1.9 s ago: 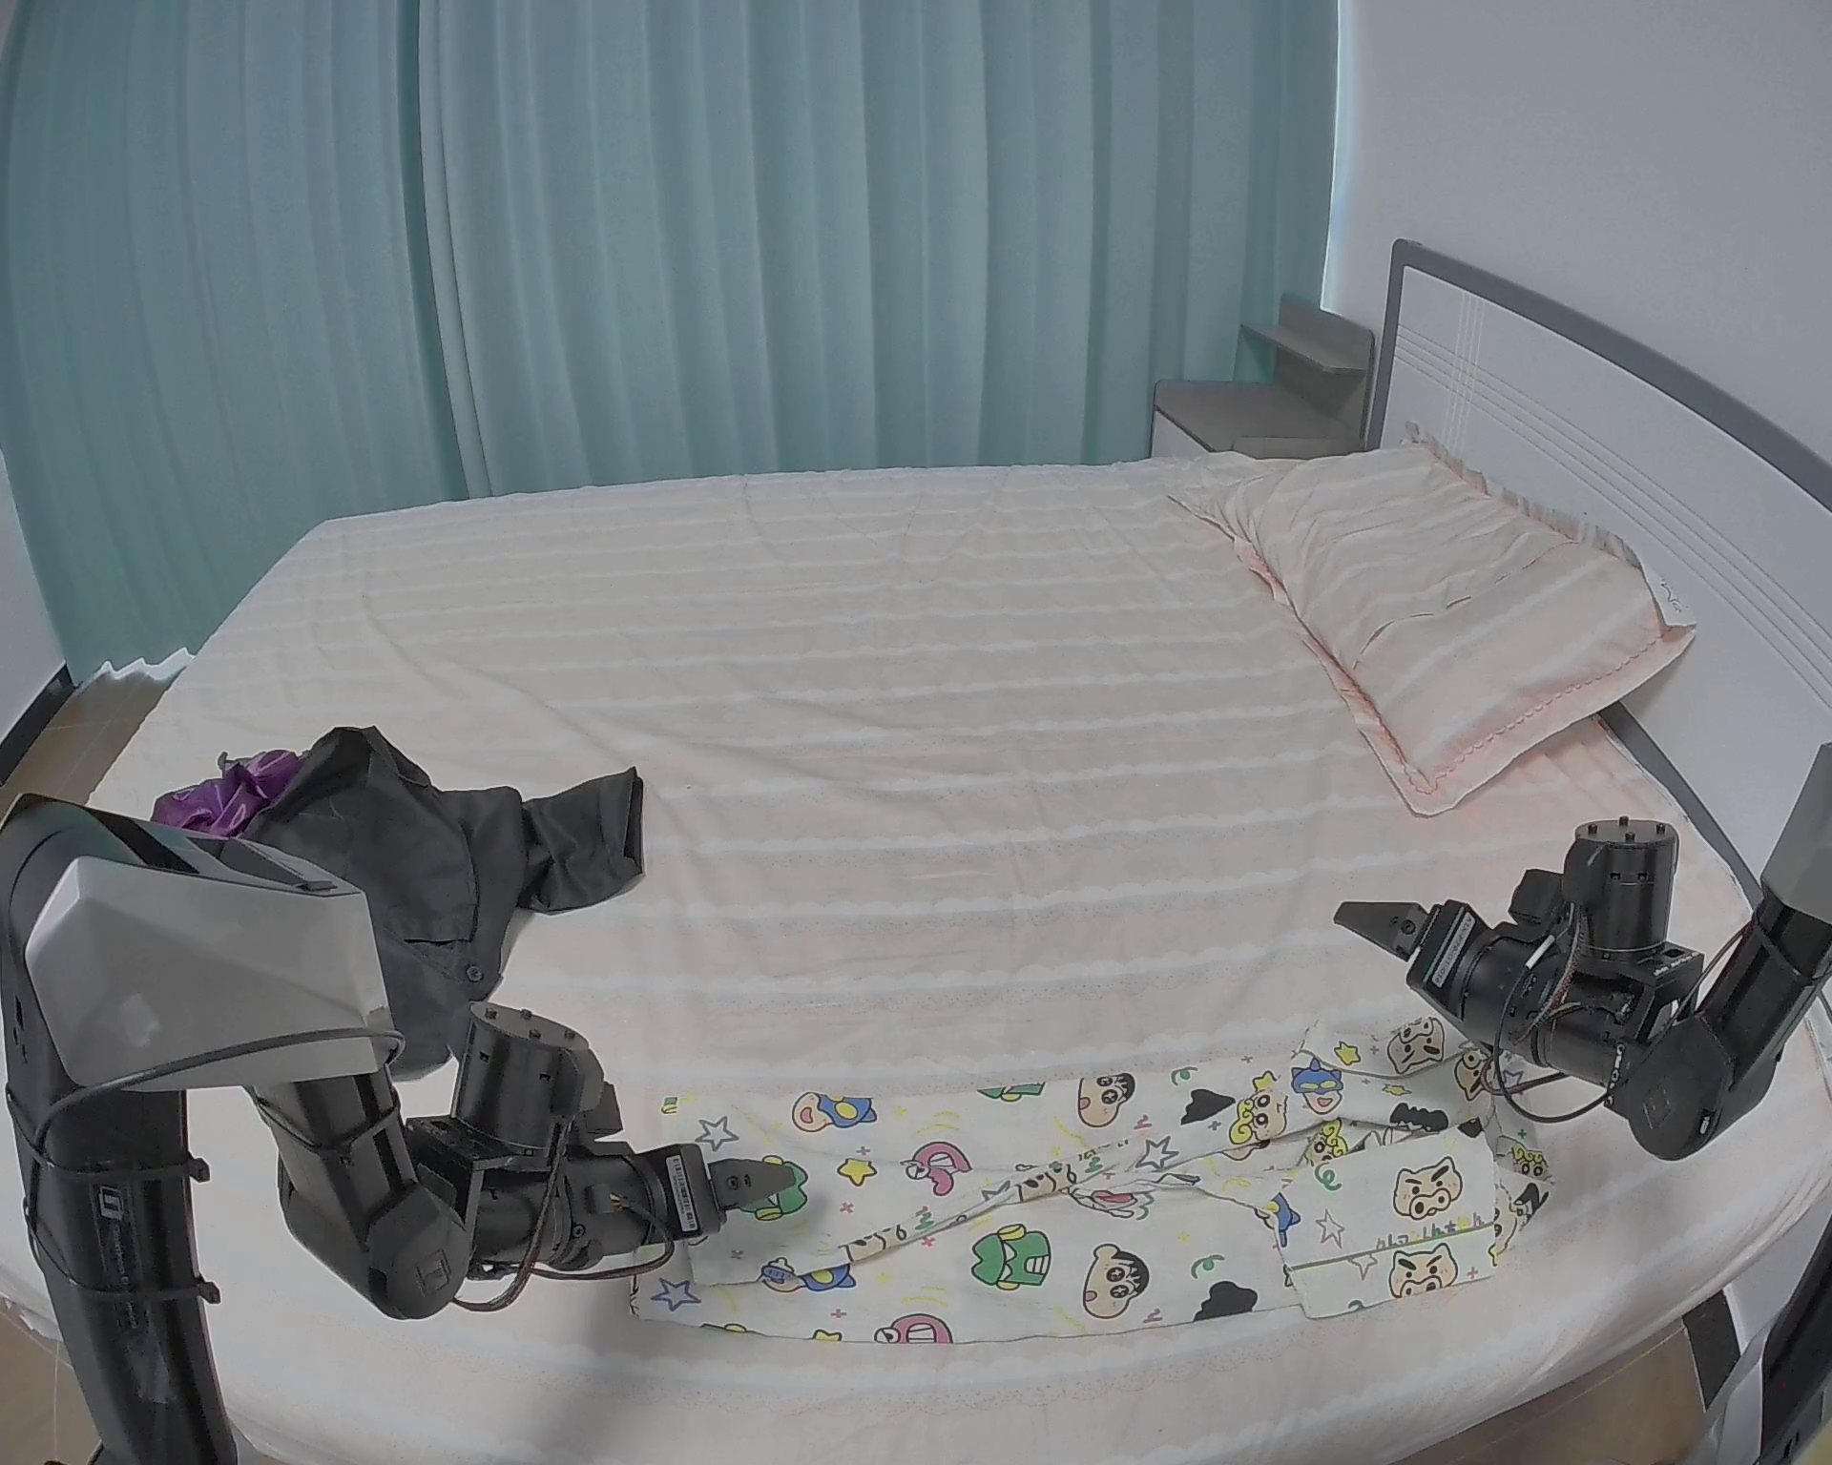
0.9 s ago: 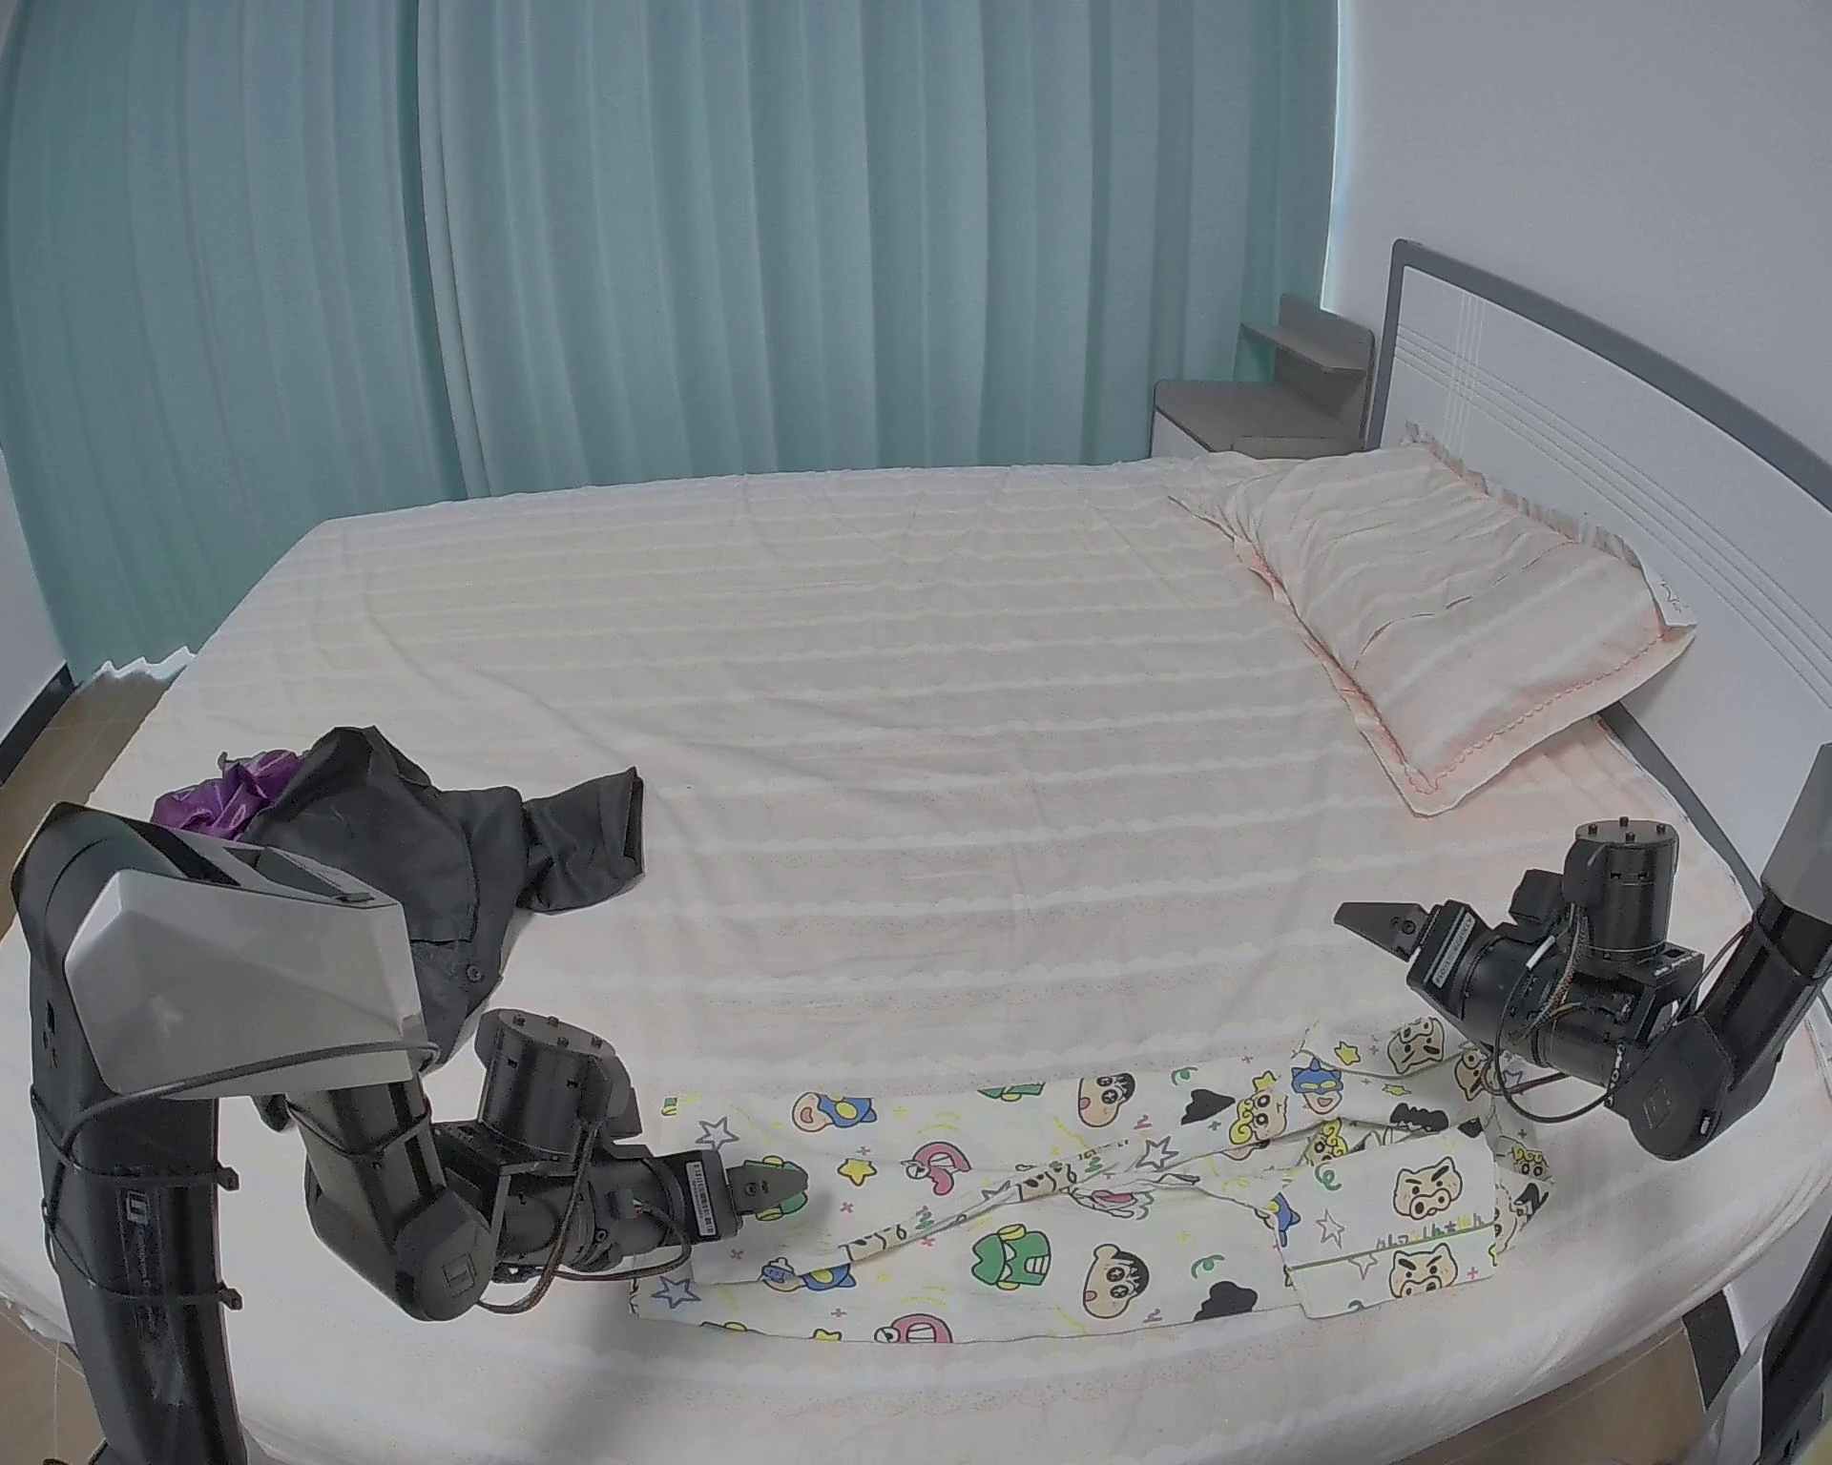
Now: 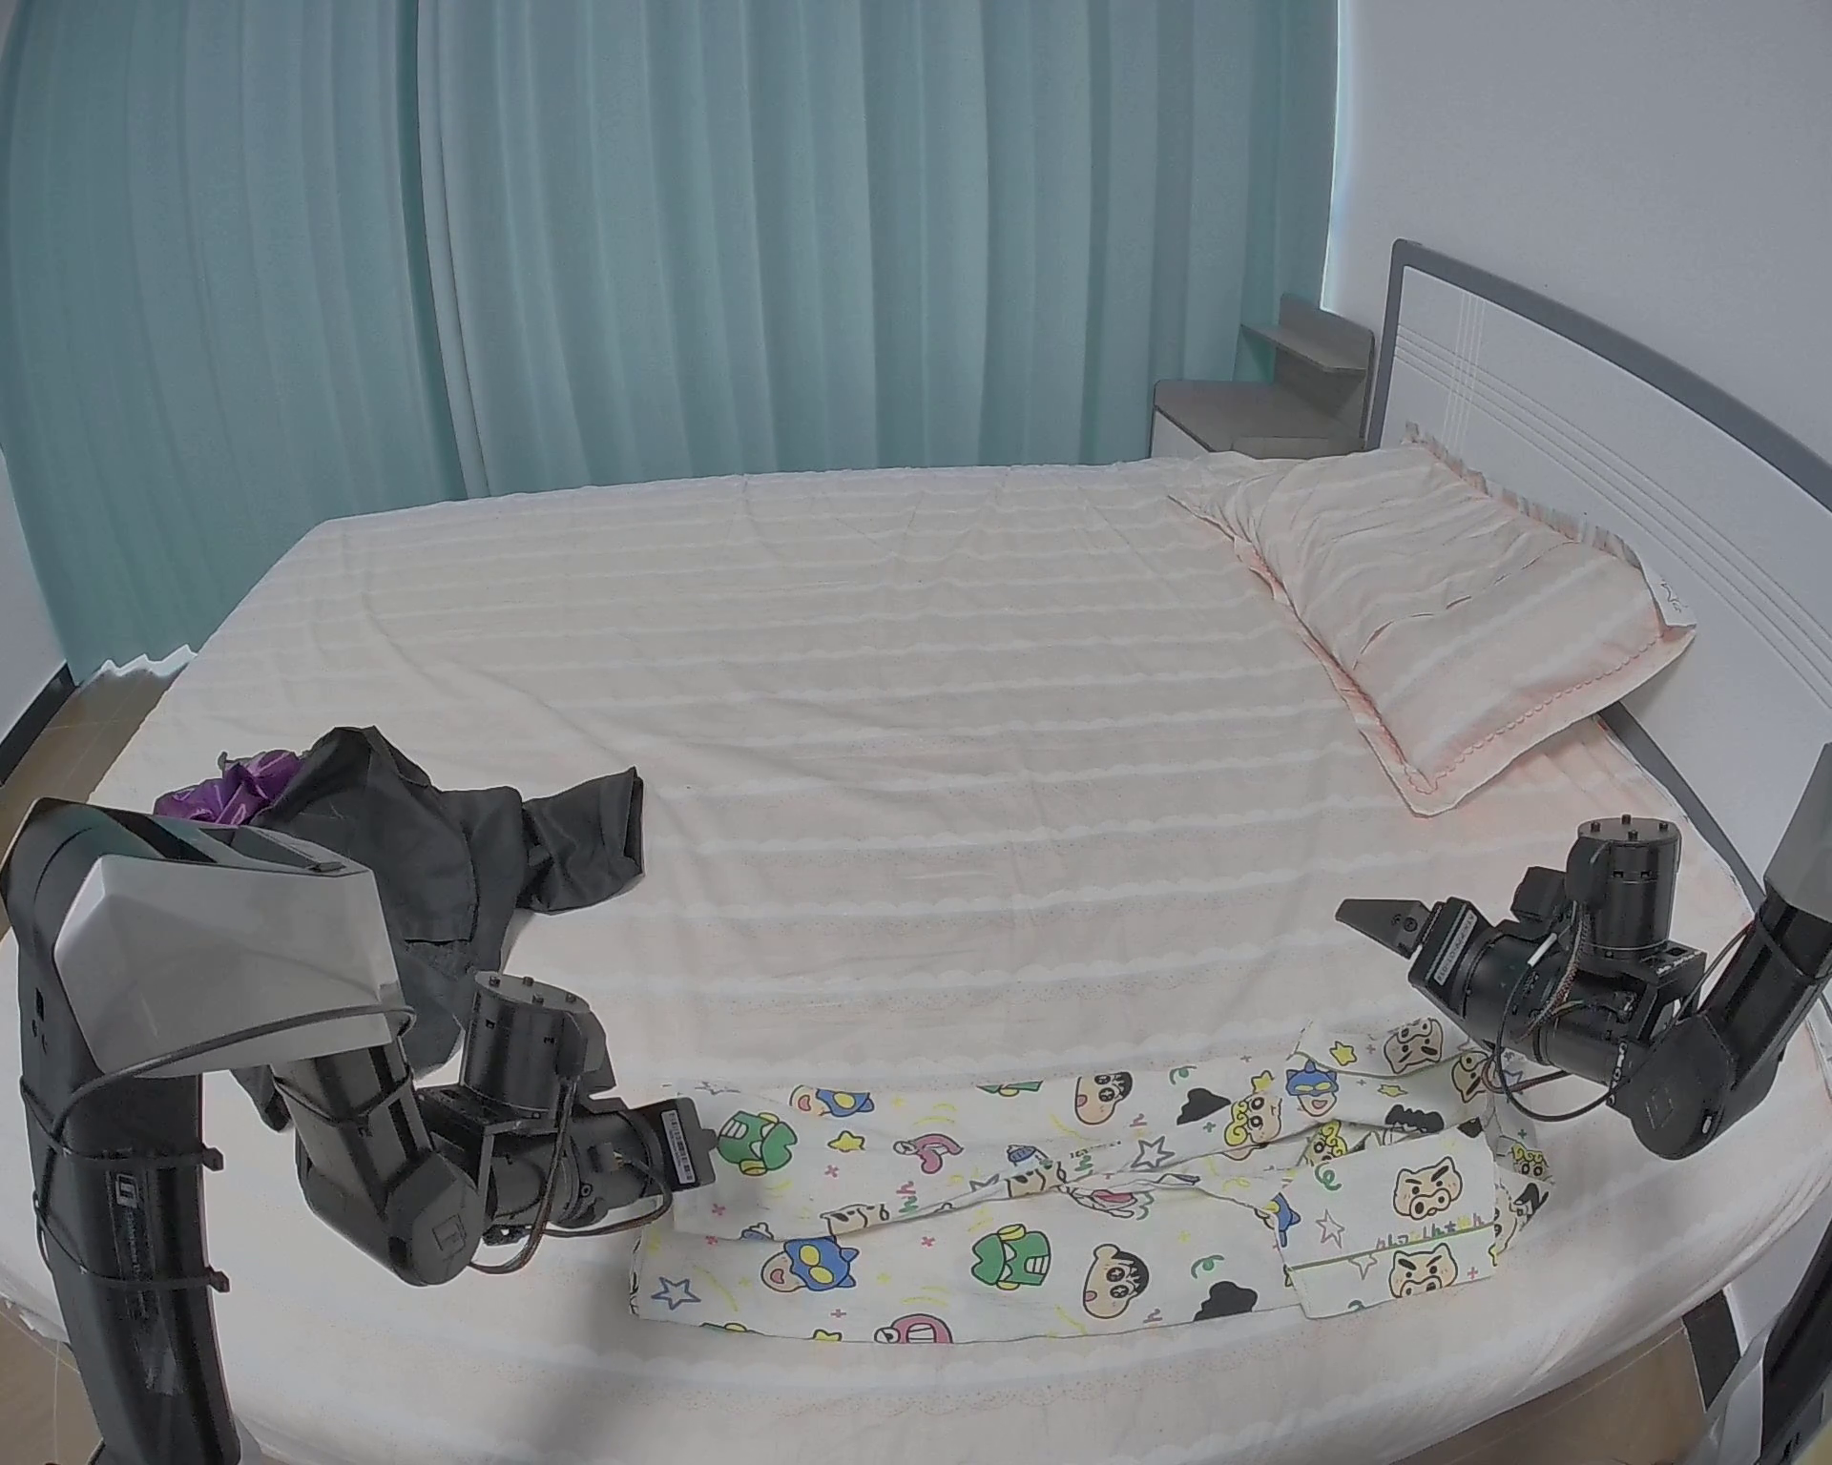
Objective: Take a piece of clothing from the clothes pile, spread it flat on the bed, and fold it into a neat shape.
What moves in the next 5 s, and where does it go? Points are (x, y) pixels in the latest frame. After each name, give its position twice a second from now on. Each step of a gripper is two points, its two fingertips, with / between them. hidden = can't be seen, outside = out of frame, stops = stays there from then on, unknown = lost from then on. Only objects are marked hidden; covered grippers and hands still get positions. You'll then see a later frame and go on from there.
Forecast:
white cartoon-print pajama shirt: (1096, 1193) (1094, 1190) (1088, 1185) (1085, 1182) (1085, 1182) (1085, 1182) (1085, 1182) (1085, 1182) (1085, 1182) (1075, 1182) (1028, 1182)
robot's left gripper: (706, 1139)/(711, 1138) (706, 1083)/(711, 1082) (704, 1053)/(709, 1052) (695, 1073)/(700, 1071) (607, 1087)/(716, 1054) (603, 1117)/(712, 1086) (645, 1136)/(764, 1130) (660, 1140)/(781, 1141) (723, 1157)/(737, 1158) (715, 1147)/(723, 1147) (625, 1122)/(632, 1122)

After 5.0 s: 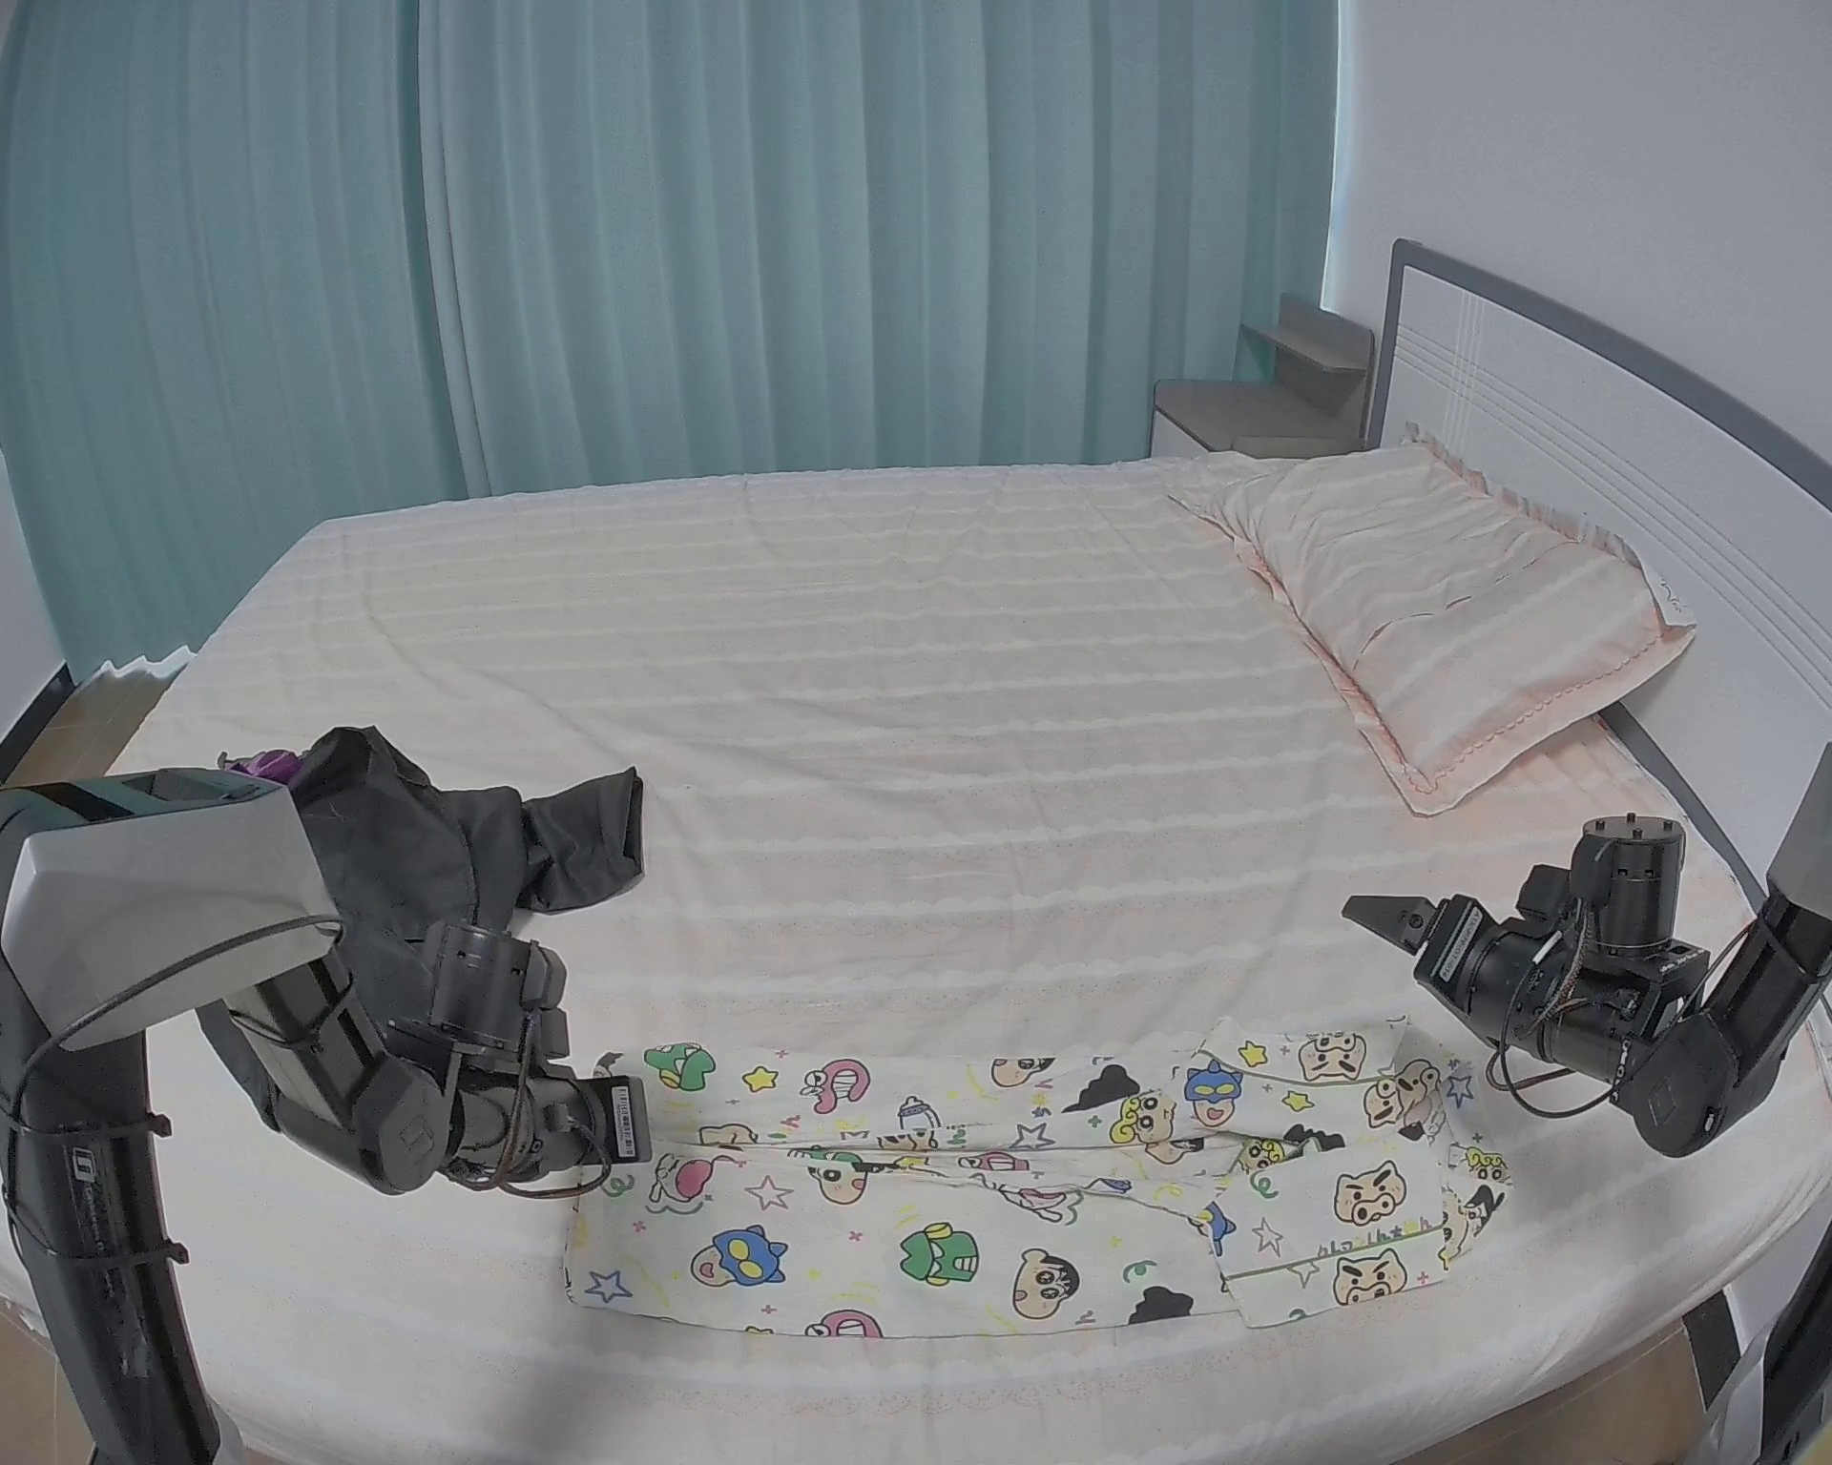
white cartoon-print pajama shirt: (1028, 1182) (861, 1171) (764, 1164) (810, 1164) (922, 1166) (973, 1162) (974, 1175) (962, 1187) (962, 1187) (962, 1176) (964, 1141)
robot's left gripper: (625, 1122)/(632, 1122) (449, 1068)/(454, 1066) (317, 987)/(322, 983) (530, 970)/(538, 967) (897, 926)/(906, 922) (1044, 910)/(1054, 907) (1018, 966)/(1175, 897) (932, 988)/(1089, 890) (705, 1066)/(827, 948) (641, 1127)/(730, 999) (626, 1147)/(697, 1012)
robot's right gripper: (1351, 908)/(1424, 976) (1351, 908)/(1424, 976) (1352, 905)/(1425, 973) (1354, 901)/(1426, 969) (1352, 901)/(1425, 969) (1350, 904)/(1423, 972) (1350, 905)/(1423, 972) (1347, 908)/(1421, 975) (1336, 919)/(1411, 985) (1327, 931)/(1405, 994) (1319, 942)/(1397, 1004)

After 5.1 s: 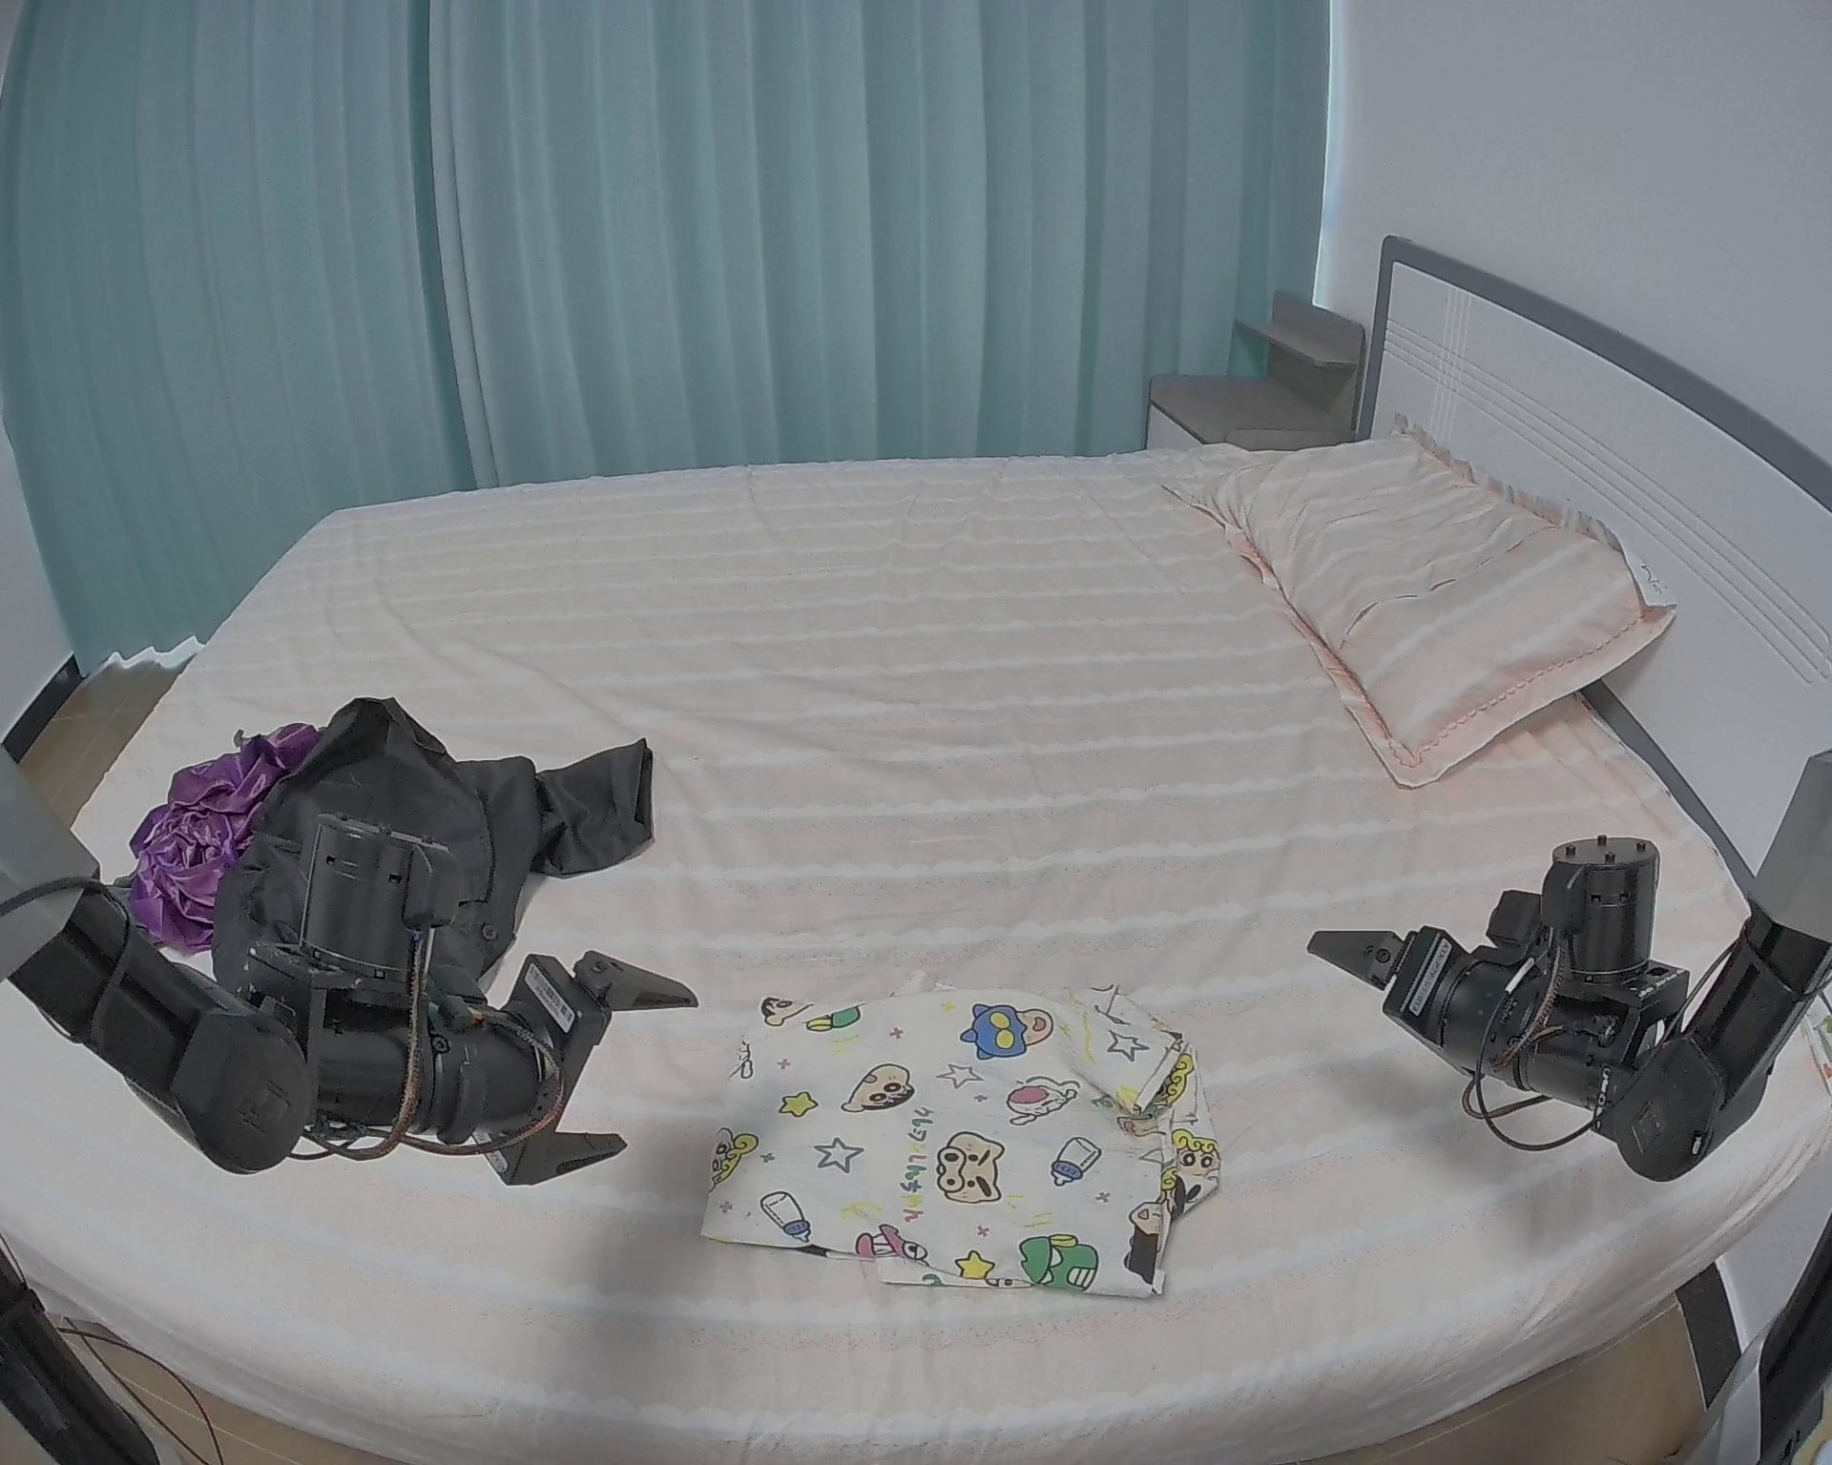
white cartoon-print pajama shirt: (965, 1133) (1014, 1133) (1062, 1140) (1073, 1144) stops
robot's left gripper: (622, 1138)/(690, 1002) (598, 1118)/(645, 981) (600, 1136)/(648, 1002) (607, 1150)/(658, 1019) (608, 1150)/(659, 1020) stops
robot's right gripper: (1317, 943)/(1395, 1005) (1281, 922)/(1357, 988) (1219, 1011)/(1303, 1058) (1199, 1073)/(1288, 1109) (1227, 1078)/(1252, 1086) (1275, 1029)/(1278, 1031) (1275, 1012)/(1283, 1015) (1292, 1000)/(1370, 1041) (1265, 1163)/(1344, 1169) (1231, 1236)/(1315, 1226) (1290, 1252)/(1294, 1251)

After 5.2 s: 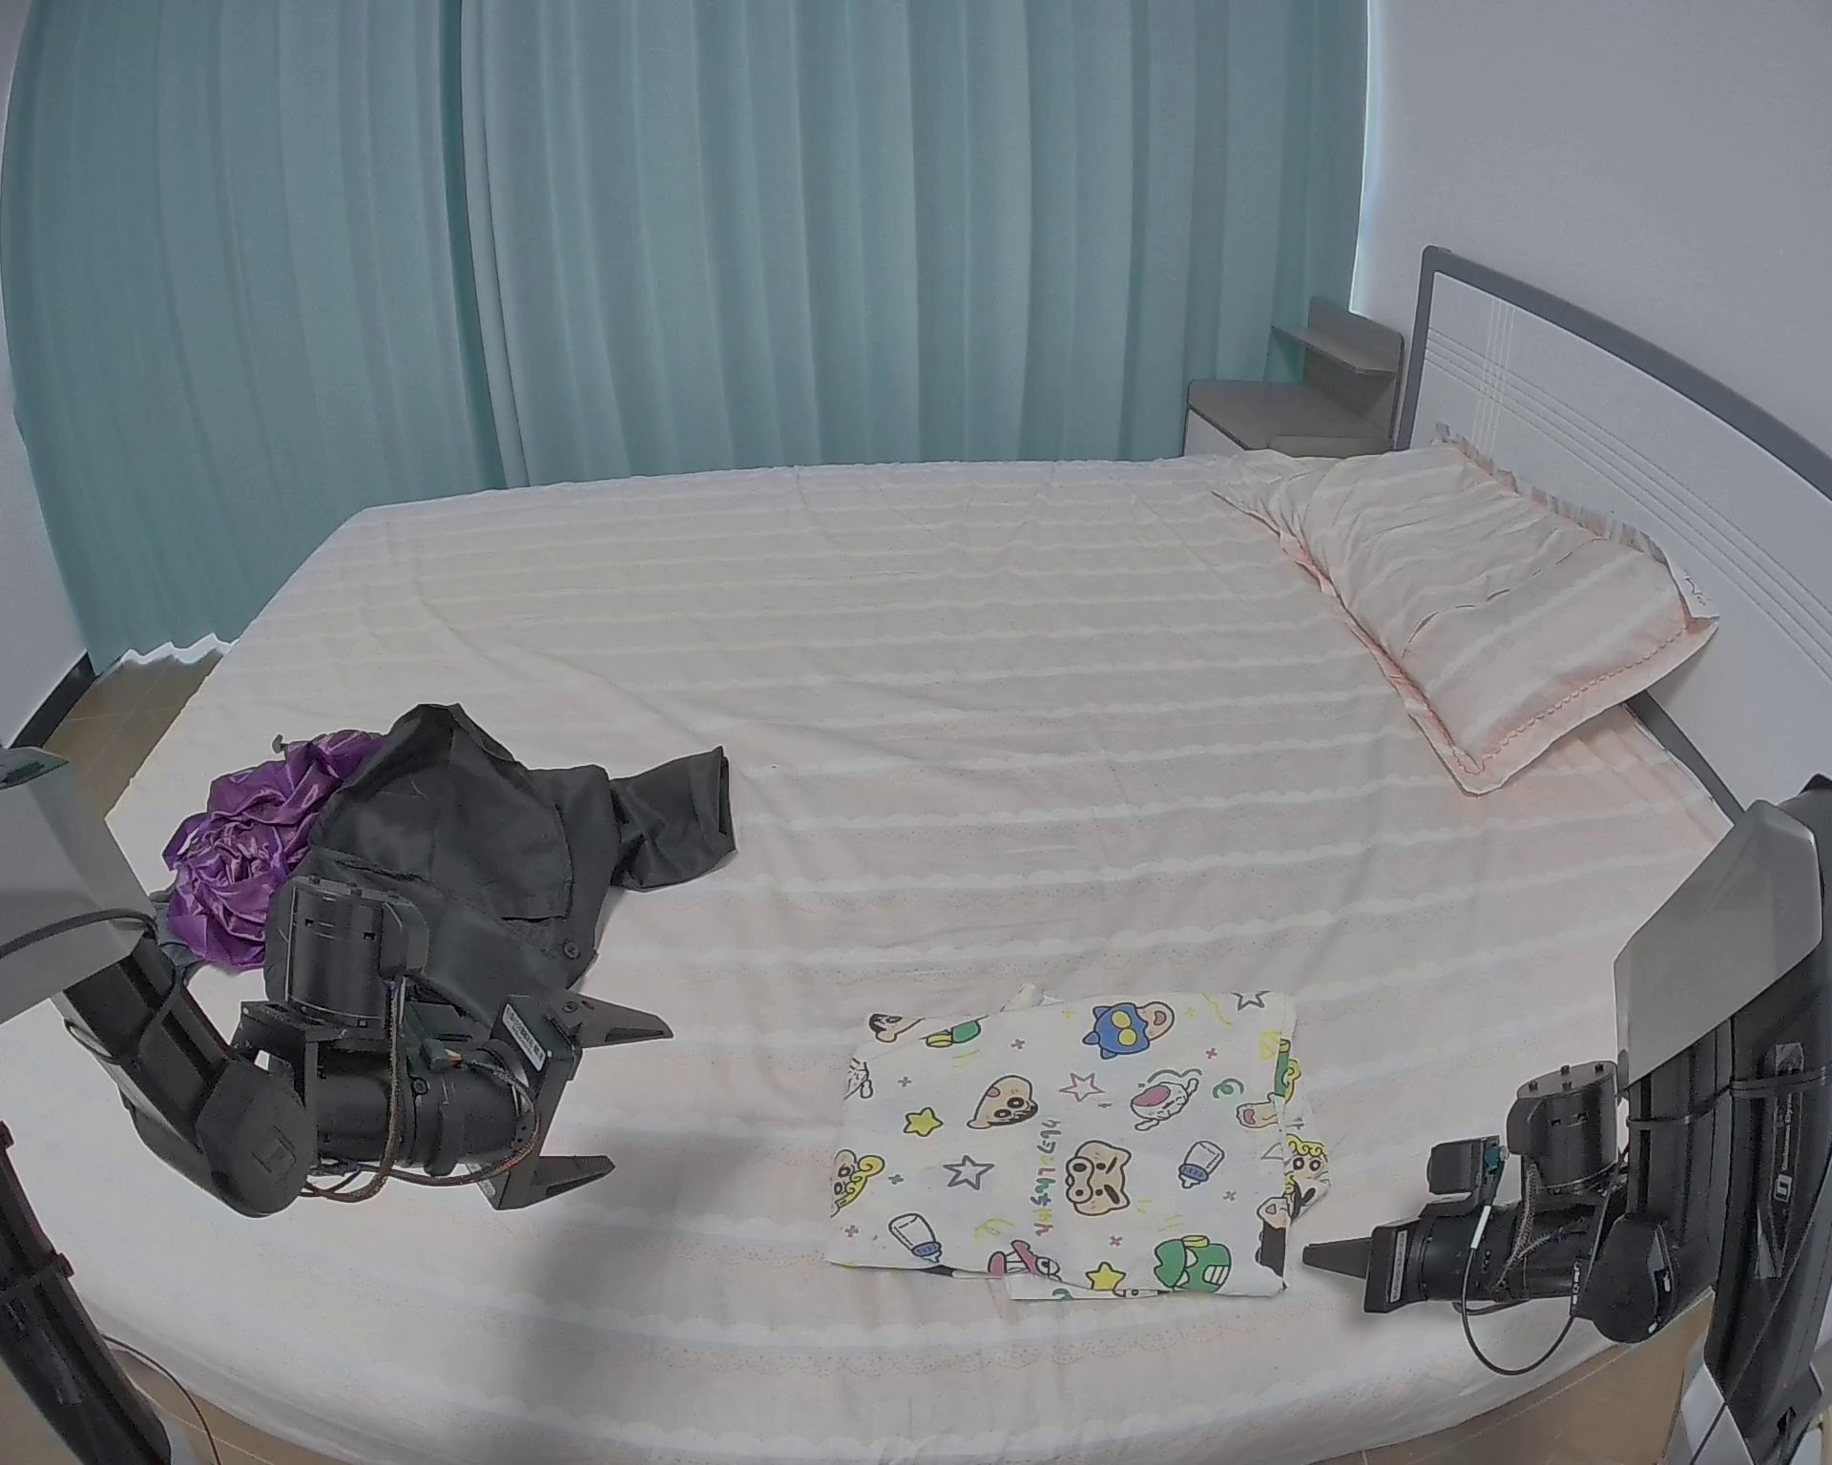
robot's right gripper: (1308, 1254)/(1312, 1253) (1294, 1254)/(1317, 1247) (1219, 1297)/(1300, 1266) (1252, 1271)/(1260, 1268) (1293, 1262)/(1297, 1261) (1306, 1269)/(1312, 1267) (1311, 1141)/(1397, 1114) (1235, 995)/(1323, 995) (1219, 1013)/(1285, 1013) (1273, 994)/(1277, 994) (1261, 991)/(1317, 1000)

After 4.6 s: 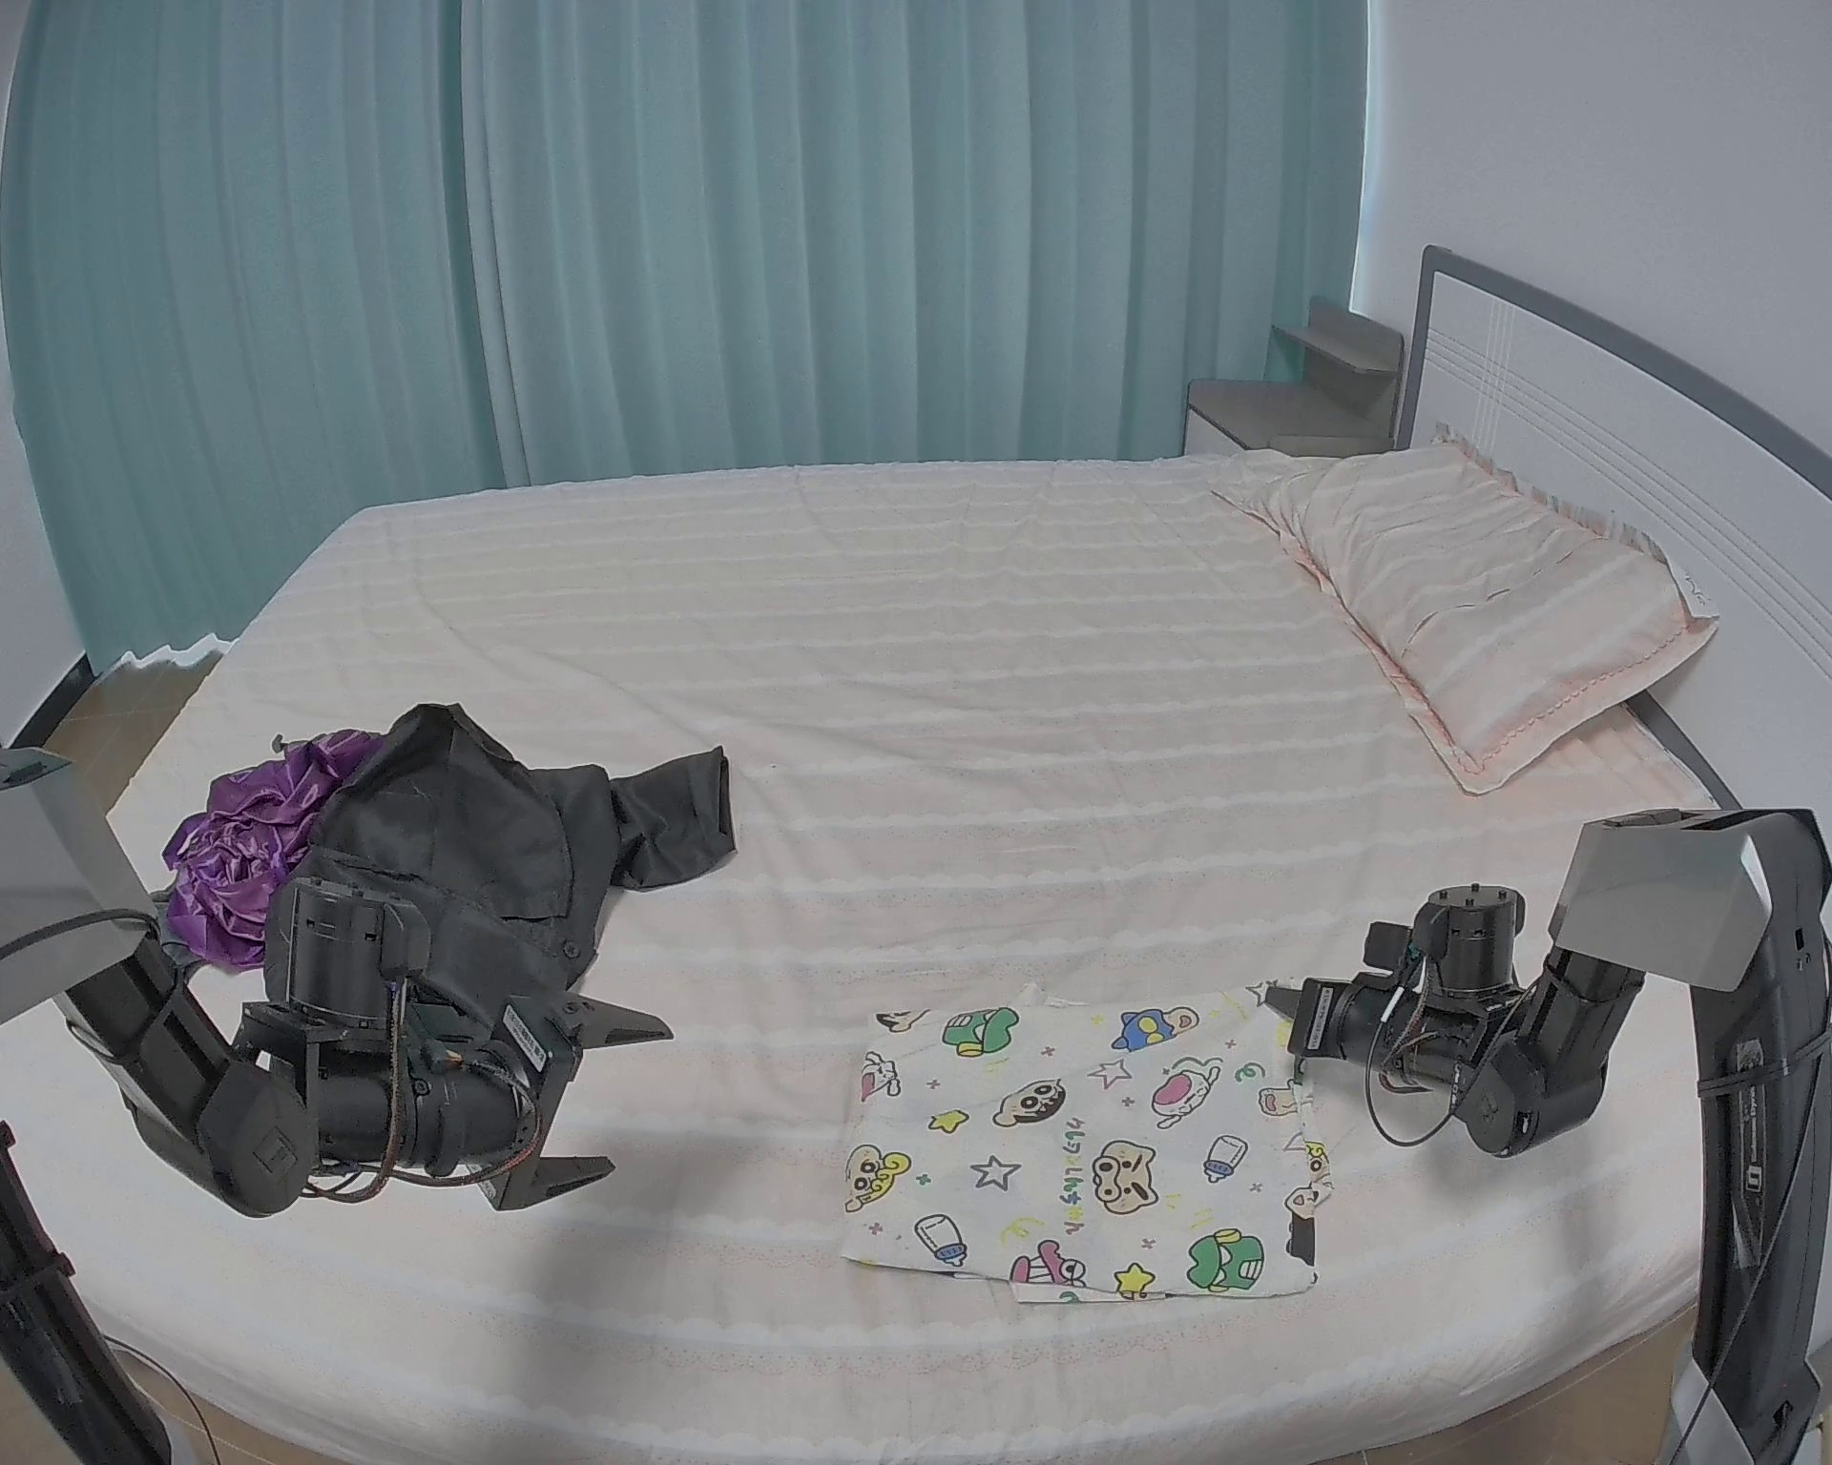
white cartoon-print pajama shirt: (1088, 1144) (1088, 1144) (1088, 1144) (1062, 1147) (1042, 1156) (1033, 1159) (1032, 1161) (1029, 1163) (1024, 1170) (1017, 1183) (1000, 1199)
robot's left gripper: (611, 1160)/(666, 1034) (617, 1158)/(677, 1035) (728, 1144)/(817, 1036) (758, 1150)/(856, 1050) (721, 1162)/(844, 1108) (788, 1139)/(913, 1099) (843, 1129)/(892, 1115) (848, 1141)/(856, 1137) (829, 1141)/(837, 1136) (803, 1165)/(811, 1161) (777, 1180)/(785, 1176)
robot's right gripper: (1275, 992)/(1279, 992) (1261, 995)/(1339, 1010) (1282, 1036)/(1365, 1050) (1273, 1073)/(1354, 1085) (1200, 1118)/(1285, 1124) (1151, 1132)/(1238, 1133) (1145, 1142)/(1197, 1140) (1168, 1135)/(1175, 1135) (1167, 1134)/(1174, 1134) (1168, 1141)/(1175, 1141) (1168, 1158)/(1175, 1158)

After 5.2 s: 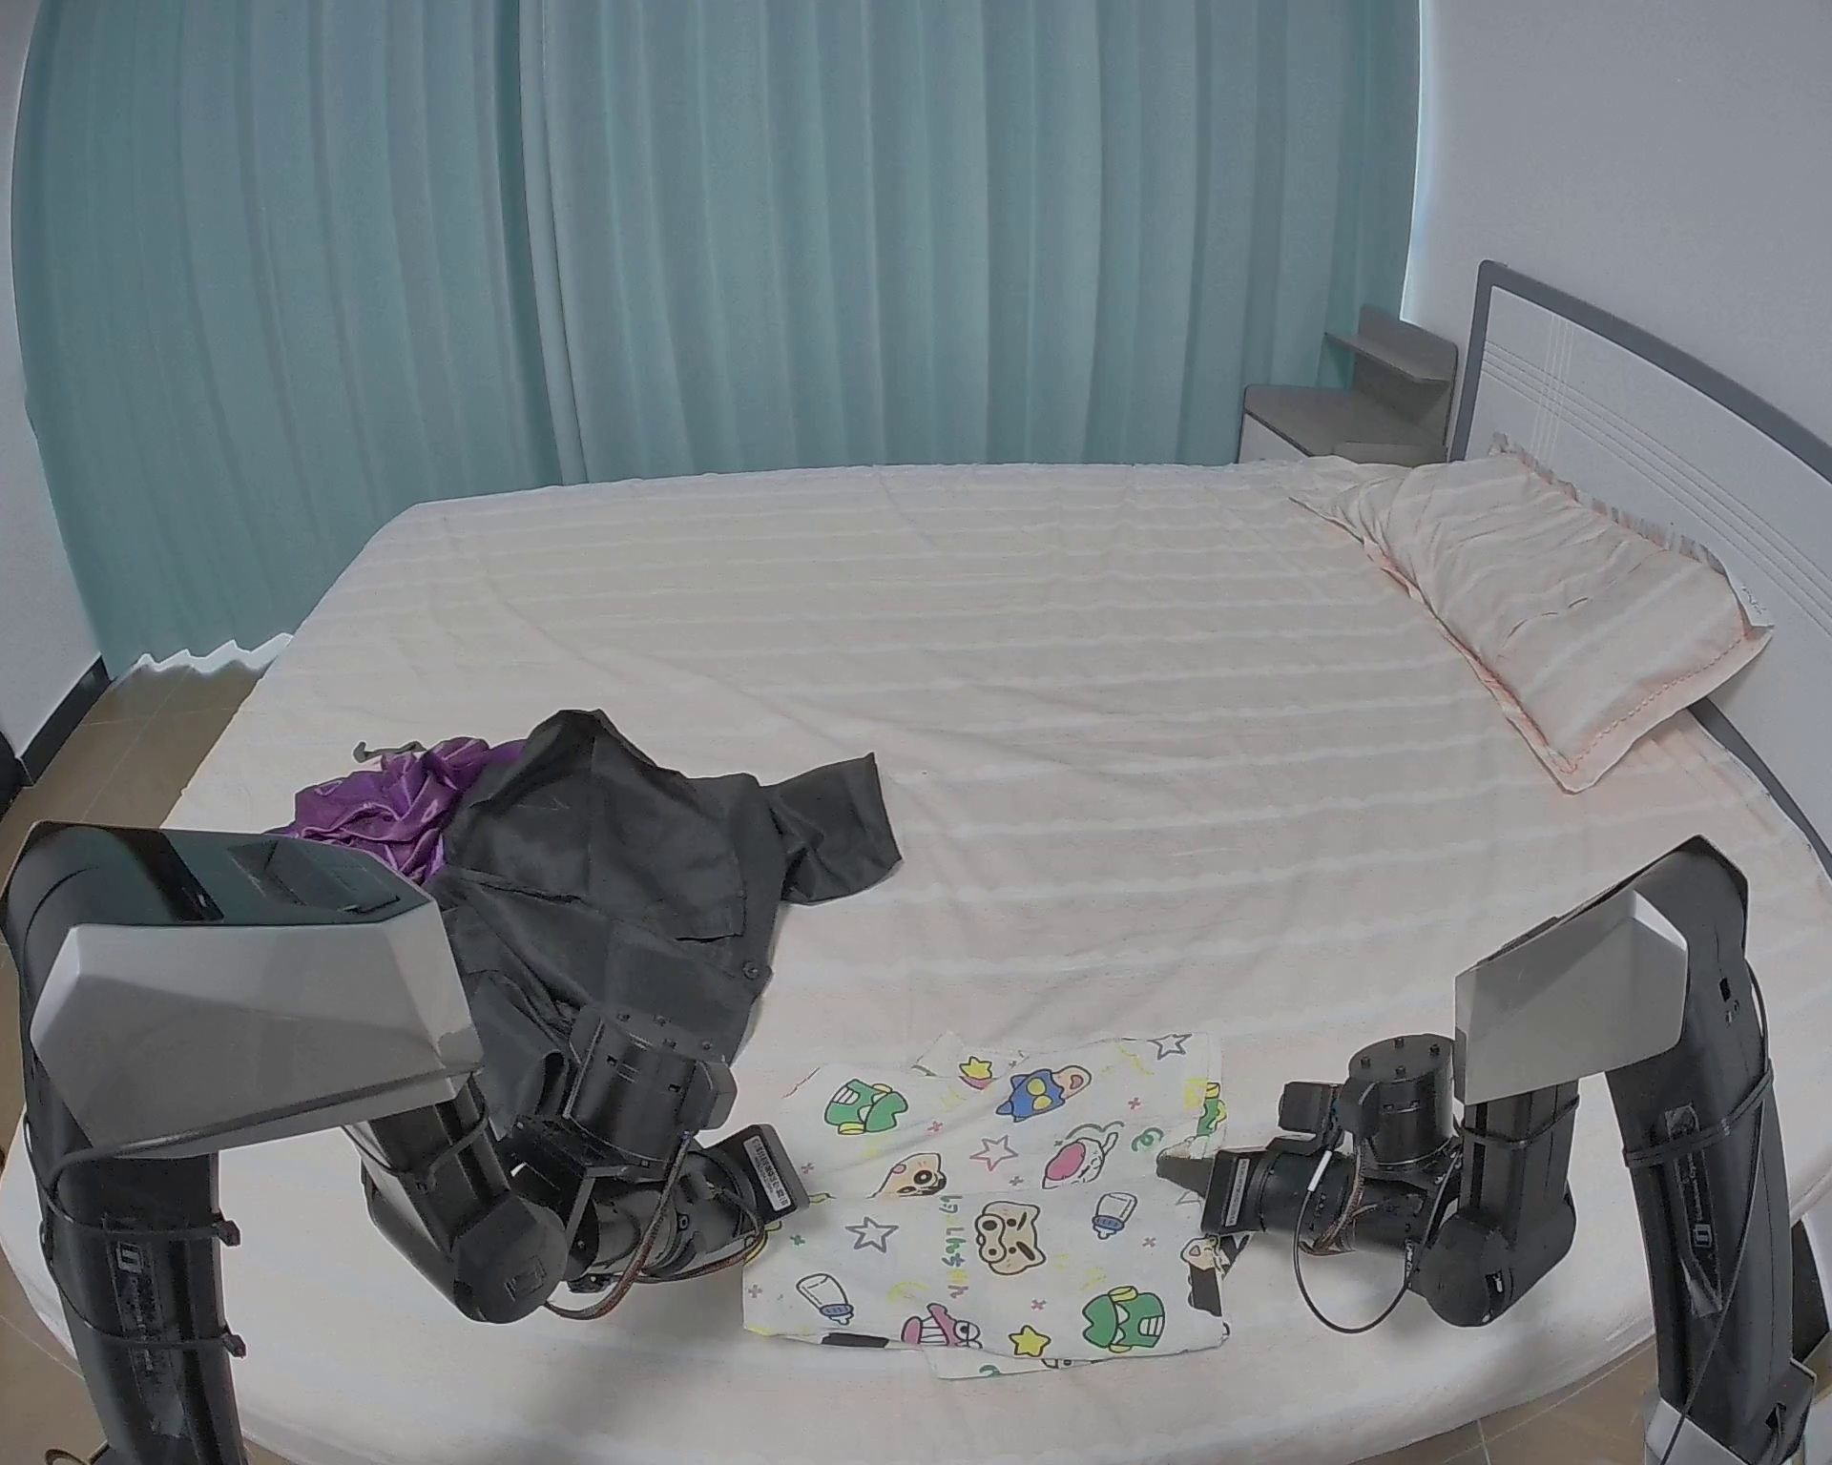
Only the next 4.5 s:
white cartoon-print pajama shirt: (990, 1205) (994, 1217) (998, 1220) (996, 1173) (996, 1130) (996, 1130) (1001, 1135) stops
robot's left gripper: (771, 1185)/(780, 1181) (774, 1202)/(785, 1197) (705, 1229)/(825, 1172) (707, 1244)/(824, 1183) (712, 1241)/(825, 1183) (712, 1239)/(824, 1178) (712, 1238)/(824, 1177) (712, 1238)/(824, 1176) (719, 1224)/(824, 1153) (716, 1198)/(814, 1120)
robot's right gripper: (1171, 1160)/(1176, 1159) (1173, 1170)/(1177, 1170) (1178, 1155)/(1266, 1156) (1192, 1230)/(1284, 1209) (1146, 1241)/(1239, 1214) (1187, 1250)/(1193, 1248) (1226, 1276)/(1231, 1274) (1199, 1273)/(1290, 1234) (1158, 1028)/(1249, 1028) (1136, 992)/(1226, 1005)

